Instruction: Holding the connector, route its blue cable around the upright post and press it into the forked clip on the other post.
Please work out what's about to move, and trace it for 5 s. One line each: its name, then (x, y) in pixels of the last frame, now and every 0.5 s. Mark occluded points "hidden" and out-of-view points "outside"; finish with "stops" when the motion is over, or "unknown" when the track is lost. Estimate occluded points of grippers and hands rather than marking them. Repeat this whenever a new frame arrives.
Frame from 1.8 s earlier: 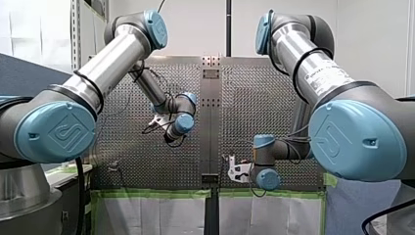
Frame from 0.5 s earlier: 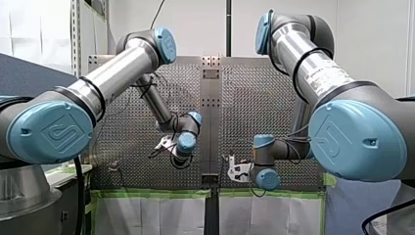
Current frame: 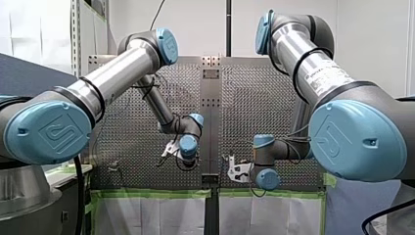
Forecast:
thin blue cable with connector: (134, 120) (139, 121) (144, 121) (145, 121) (146, 121) (147, 121) stops
robot's left gripper: (191, 163) (202, 165) (212, 166) (212, 166) (208, 162) (206, 162) (212, 160) stops

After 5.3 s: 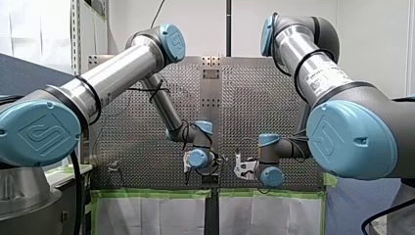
robot's left gripper: (215, 160) (216, 159) (217, 158) (216, 159) (214, 160) (215, 158) (217, 153) (217, 151) (216, 150) (213, 150) (212, 149)
robot's right gripper: (252, 164) (253, 169) (255, 168) (256, 168) (256, 168) (256, 168) (258, 167) (259, 162) (257, 158) (259, 156) (262, 154)

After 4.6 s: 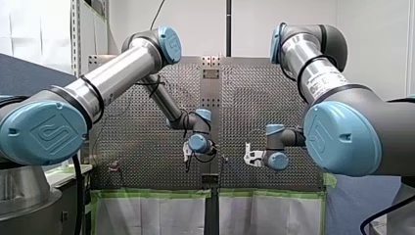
robot's left gripper: (213, 149) (212, 149) (209, 150) (211, 155) (211, 151) (211, 151) (211, 152) (210, 156) (211, 158) (215, 162) (214, 173)

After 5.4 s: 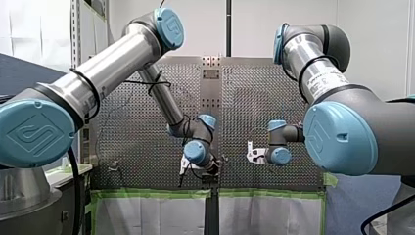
robot's left gripper: (216, 169) (219, 163) (218, 161) (212, 159) (210, 161) (210, 161) (209, 159) (204, 159) (204, 160) (205, 160) (204, 167)
robot's right gripper: (262, 154) (261, 155) (260, 155) (260, 155) (260, 155) (260, 155) (258, 160) (257, 164) (260, 158) (259, 166) (257, 166)

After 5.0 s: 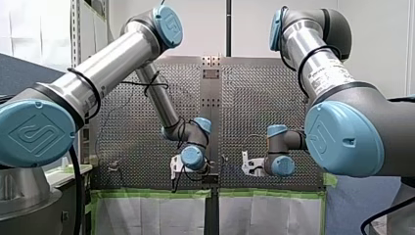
robot's left gripper: (204, 167) (205, 167) (206, 167) (206, 166) (206, 165) (207, 162) (205, 165) (207, 164) (211, 168) (212, 166) (212, 164)
robot's right gripper: (257, 166) (250, 165) (246, 166) (245, 165) (244, 165) (244, 165) (249, 165) (256, 163) (261, 161) (264, 160) (266, 165)

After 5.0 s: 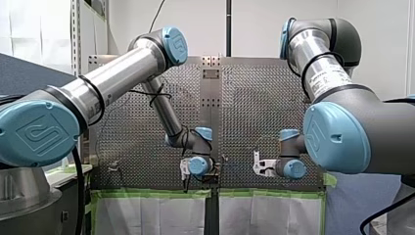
robot's left gripper: (212, 164) (214, 165) (212, 164) (212, 162) (211, 161) (209, 159) (207, 157) (207, 154) stops
robot's right gripper: (266, 165) (266, 163) (267, 162) (268, 162) (268, 169) (268, 166) (269, 161) (271, 157) (274, 155) (276, 153) (277, 151)

